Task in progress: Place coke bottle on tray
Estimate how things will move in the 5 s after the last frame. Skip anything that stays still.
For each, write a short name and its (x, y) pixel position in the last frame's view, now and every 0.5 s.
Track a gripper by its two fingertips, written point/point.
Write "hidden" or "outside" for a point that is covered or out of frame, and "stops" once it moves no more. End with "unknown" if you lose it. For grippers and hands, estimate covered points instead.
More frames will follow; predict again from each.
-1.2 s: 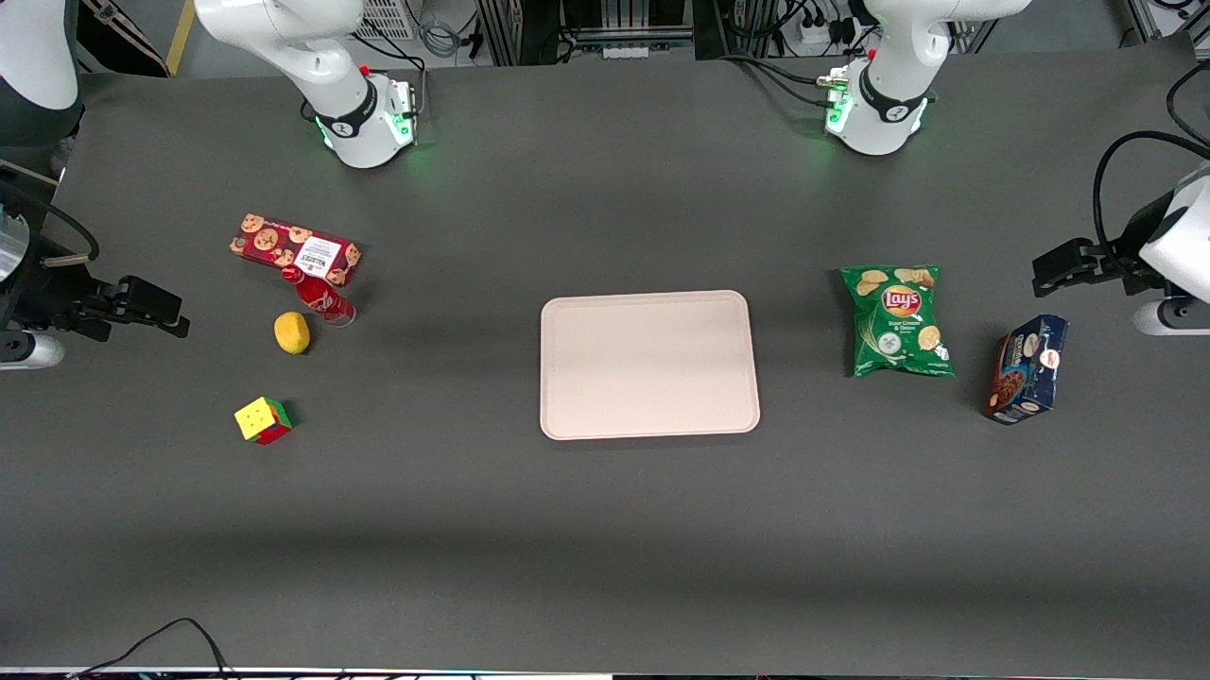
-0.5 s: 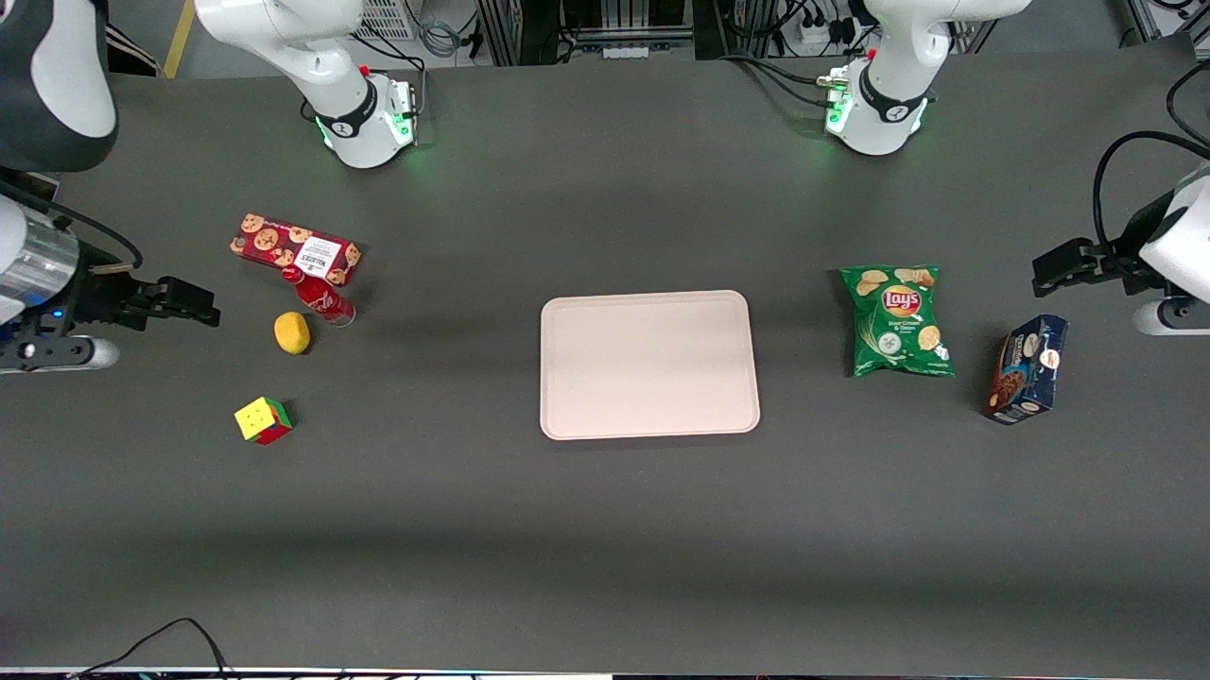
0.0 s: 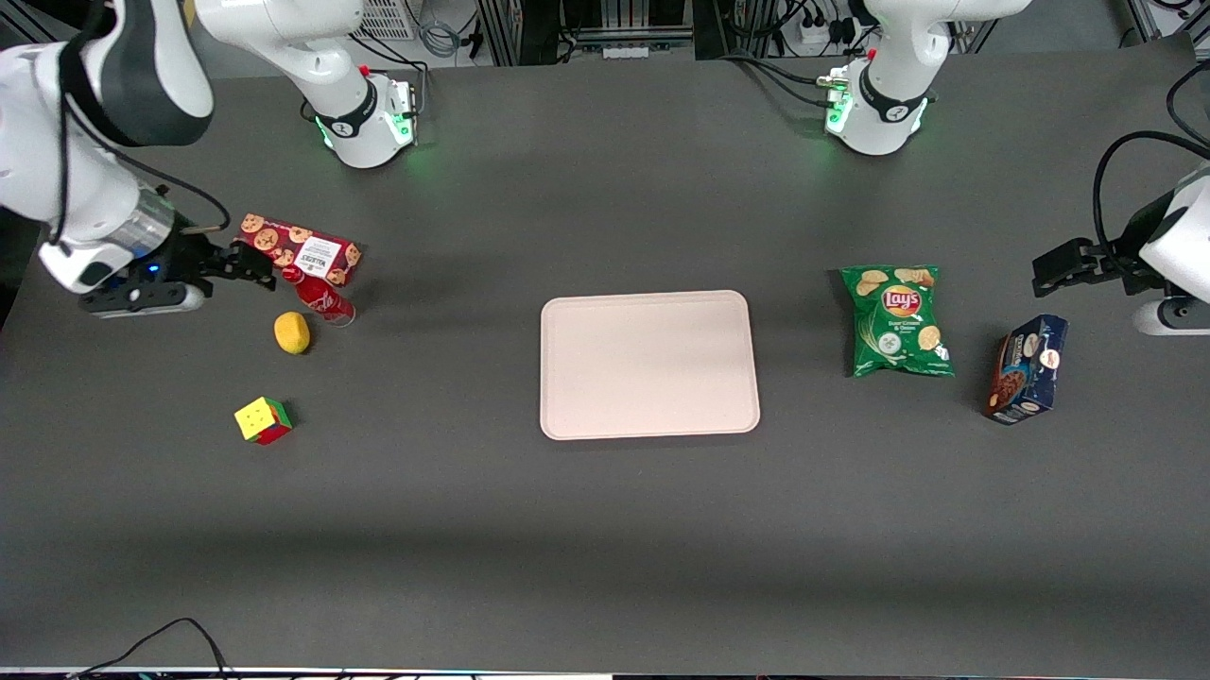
red coke bottle: (321, 297) (321, 297) (321, 297) (321, 297) (321, 297) (306, 293) (282, 287) (259, 281) (334, 288) (456, 301) (528, 316)
gripper: (213, 293)/(271, 287) (264, 292)/(316, 283) (272, 286)/(323, 276) (279, 284)/(328, 273) (286, 284)/(326, 275) (297, 284)/(316, 279) (274, 281)/(294, 276) (214, 264)/(239, 258) (242, 263)/(270, 256) (418, 268)/(445, 265) (529, 309)/(554, 308)

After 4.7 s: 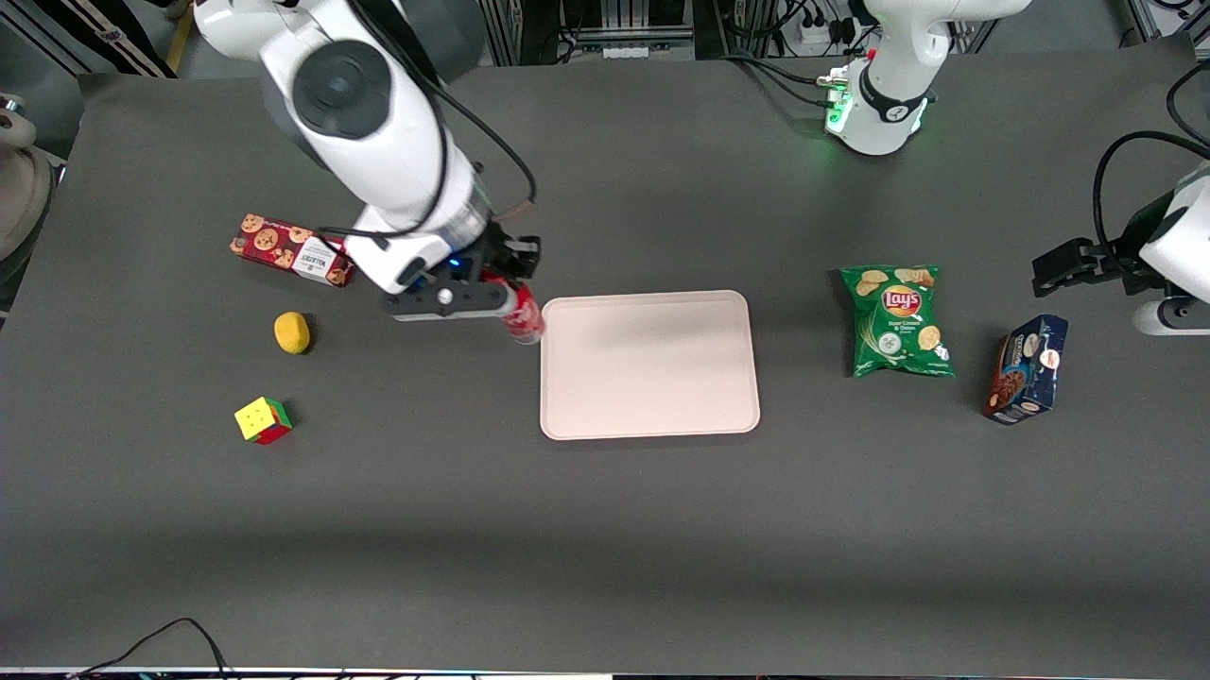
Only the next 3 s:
red coke bottle: (516, 308) (539, 324) (561, 341) stops
gripper: (489, 284)/(516, 282) (557, 325)/(580, 325) (557, 331)/(578, 331) (551, 337)/(572, 338) (541, 339)/(584, 340) (433, 348)/(494, 353) (206, 309)/(273, 305)

